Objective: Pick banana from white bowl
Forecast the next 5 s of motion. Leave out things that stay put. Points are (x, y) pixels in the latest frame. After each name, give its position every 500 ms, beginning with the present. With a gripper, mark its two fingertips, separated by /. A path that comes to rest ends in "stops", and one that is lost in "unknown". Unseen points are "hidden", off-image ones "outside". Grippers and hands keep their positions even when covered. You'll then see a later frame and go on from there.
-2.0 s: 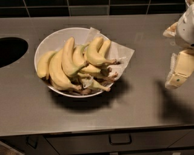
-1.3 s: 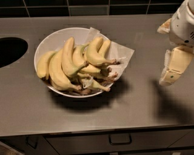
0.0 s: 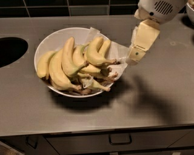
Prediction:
robot gripper: (129, 63)/(135, 16) (124, 59)/(134, 12) (119, 56)/(133, 9) (100, 44)/(123, 5) (87, 41)/(116, 7) (79, 37)/(116, 5) (75, 36)/(116, 4) (74, 41)/(117, 10) (74, 45)/(118, 17) (76, 52)/(120, 26) (77, 56)/(120, 33)

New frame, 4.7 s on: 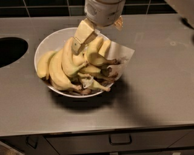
robot gripper: (76, 54)/(120, 29) (78, 57)/(120, 34) (79, 59)/(118, 38) (81, 59)/(114, 40) (81, 60)/(113, 42) (82, 61)/(113, 42) (84, 59)/(115, 42) (86, 59)/(117, 41) (86, 60)/(114, 44) (86, 61)/(111, 47) (86, 61)/(107, 49)

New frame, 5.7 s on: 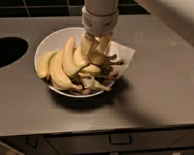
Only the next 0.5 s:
yellow banana: (98, 52) (99, 45)
robot gripper: (86, 61)/(102, 53) (88, 56)/(102, 48)

